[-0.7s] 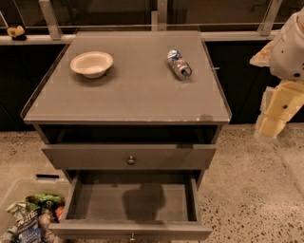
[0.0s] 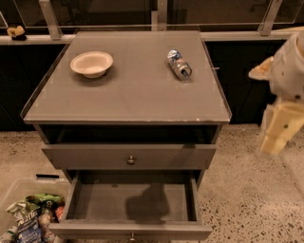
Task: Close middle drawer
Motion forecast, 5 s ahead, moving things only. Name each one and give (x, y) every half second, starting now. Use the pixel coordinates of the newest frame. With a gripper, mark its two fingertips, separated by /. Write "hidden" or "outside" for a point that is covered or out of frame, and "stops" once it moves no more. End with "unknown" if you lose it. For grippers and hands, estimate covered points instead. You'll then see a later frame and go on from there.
robot gripper: (249, 74)/(267, 155) (241, 129)/(257, 205) (231, 180)/(245, 232) (222, 226)/(232, 241) (215, 241)/(224, 241) outside outside outside outside outside outside

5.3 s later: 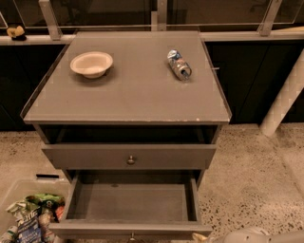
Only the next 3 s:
gray drawer with metal knob: (132, 205) (133, 191) (134, 177) (134, 177) (134, 177) (134, 173) (135, 168)
robot gripper: (193, 234)/(197, 241) (191, 217)/(194, 241) (189, 200)/(190, 241) (187, 201)/(188, 241) (179, 205)/(183, 241) (183, 200)/(183, 241) (188, 195)/(183, 238)

